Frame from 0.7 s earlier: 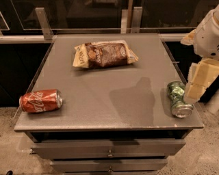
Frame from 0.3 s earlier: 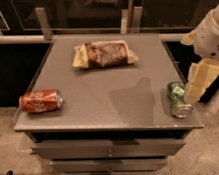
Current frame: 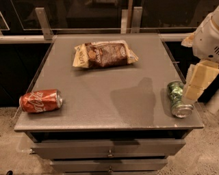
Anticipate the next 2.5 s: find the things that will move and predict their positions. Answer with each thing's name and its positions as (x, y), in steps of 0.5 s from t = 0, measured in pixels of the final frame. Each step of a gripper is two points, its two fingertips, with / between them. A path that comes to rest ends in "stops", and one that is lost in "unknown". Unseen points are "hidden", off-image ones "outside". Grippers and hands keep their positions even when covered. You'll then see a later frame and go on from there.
green can: (179, 99) (179, 99) (179, 99) (181, 98) (186, 100) (184, 82)
robot gripper: (186, 103)/(182, 44) (177, 109)/(182, 59) (171, 115)/(182, 74) (169, 117)/(182, 86) (172, 108)/(183, 92) (169, 89)/(179, 70)

